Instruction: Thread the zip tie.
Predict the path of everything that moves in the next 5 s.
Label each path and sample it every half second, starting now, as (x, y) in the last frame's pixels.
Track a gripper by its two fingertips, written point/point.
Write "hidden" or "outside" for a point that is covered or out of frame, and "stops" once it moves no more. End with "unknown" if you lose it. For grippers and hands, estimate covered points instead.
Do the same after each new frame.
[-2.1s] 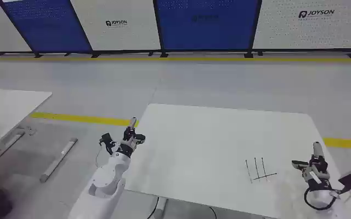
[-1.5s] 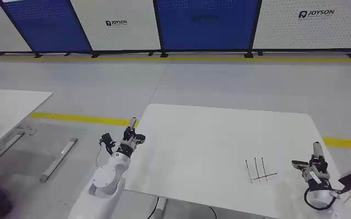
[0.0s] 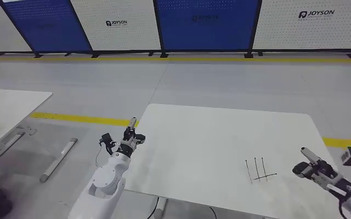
robot's right gripper: (303, 149)/(295, 166) (277, 157)/(282, 177) (274, 158)/(281, 179) (280, 165)/(293, 180) (279, 165)/(293, 178) (270, 171)/(285, 173) (265, 175)/(279, 176) (267, 170)/(279, 174) (266, 169)/(278, 174) (267, 170)/(276, 176) (268, 170)/(274, 176)

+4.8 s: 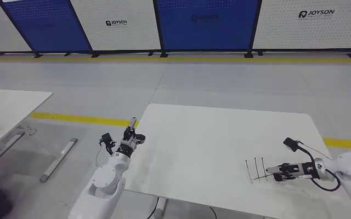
black zip tie: (265, 176) (265, 176) (265, 176) (266, 176) (267, 175) (261, 169) (233, 154) (227, 149) (223, 137) (215, 138) (208, 139)
robot's left gripper: (141, 135)/(134, 117) (141, 135)/(134, 117) (141, 135)/(134, 117) (141, 135)/(134, 117) (141, 135)/(134, 117) (141, 135)/(134, 117) (141, 135)/(134, 117) (143, 133)/(136, 115) (173, 147)/(178, 131) (184, 152)/(185, 137) (191, 159)/(191, 144)
robot's right gripper: (267, 170)/(274, 176) (269, 171)/(274, 175) (270, 173)/(273, 176) (273, 173)/(273, 173) (273, 169)/(273, 169) (274, 168)/(274, 168) (241, 150)/(241, 150) (234, 146)/(234, 146) (232, 136)/(232, 136) (222, 138)/(222, 139) (216, 137)/(216, 137)

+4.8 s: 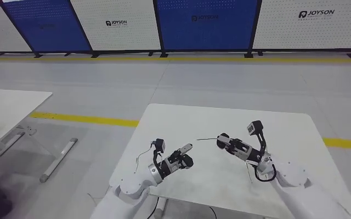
black zip tie: (210, 139) (206, 140) (203, 141) stops
robot's left gripper: (191, 159)/(191, 144) (203, 160)/(198, 140) (203, 154)/(195, 134) (205, 154)/(199, 134) (206, 147)/(199, 130) (203, 136)/(203, 136) (203, 138)/(202, 135) (202, 146)/(199, 135) (204, 140)/(204, 140) (203, 140)/(203, 140) (201, 147)/(197, 135)
robot's right gripper: (217, 137)/(217, 137) (211, 139)/(211, 139) (210, 140)/(210, 140) stops

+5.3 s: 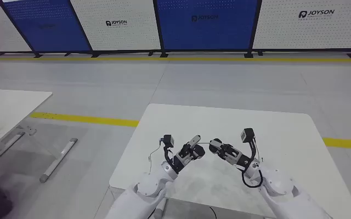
black zip tie: (202, 143) (202, 143) (201, 141) (201, 141) (198, 140) (196, 138) (194, 137) (193, 133) (193, 132) (196, 140) (198, 142)
robot's left gripper: (202, 148)/(199, 135) (204, 141)/(203, 137) (204, 139)/(204, 139) (203, 140)/(203, 140) (198, 139)/(198, 139) (198, 139)/(198, 138) (195, 135)/(195, 135) (195, 134)/(195, 134) (195, 129)/(195, 129) (199, 141)/(199, 141) (202, 140)/(202, 140)
robot's right gripper: (210, 141)/(209, 141) (210, 141)/(209, 141) (210, 141)/(209, 141) (211, 138)/(210, 144) (234, 138)/(229, 153) stops

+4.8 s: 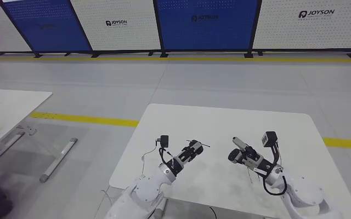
black zip tie: (198, 143) (198, 139) (197, 141) (198, 147) (200, 148) (202, 150) stops
robot's left gripper: (201, 142)/(201, 142) (202, 134)/(202, 134) (199, 136)/(199, 136) (201, 144)/(201, 144) (205, 149)/(205, 149) stops
robot's right gripper: (234, 138)/(229, 153) (234, 138)/(229, 153) (234, 138)/(229, 153) (234, 138)/(229, 153) (234, 138)/(229, 153) (237, 145)/(236, 158) (245, 150)/(263, 160) (251, 163)/(277, 166) (253, 169)/(283, 168) (248, 172)/(278, 163) (238, 166)/(266, 160)

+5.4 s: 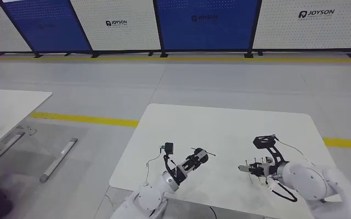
robot's right gripper: (238, 168)/(267, 164) (238, 168)/(265, 163) (248, 169)/(278, 165) (249, 166)/(282, 164) (247, 171)/(278, 166) (250, 170)/(269, 169) (250, 169)/(266, 169) (249, 168)/(263, 168) (250, 168)/(259, 169) (254, 169)/(255, 169) (256, 165)/(256, 165)

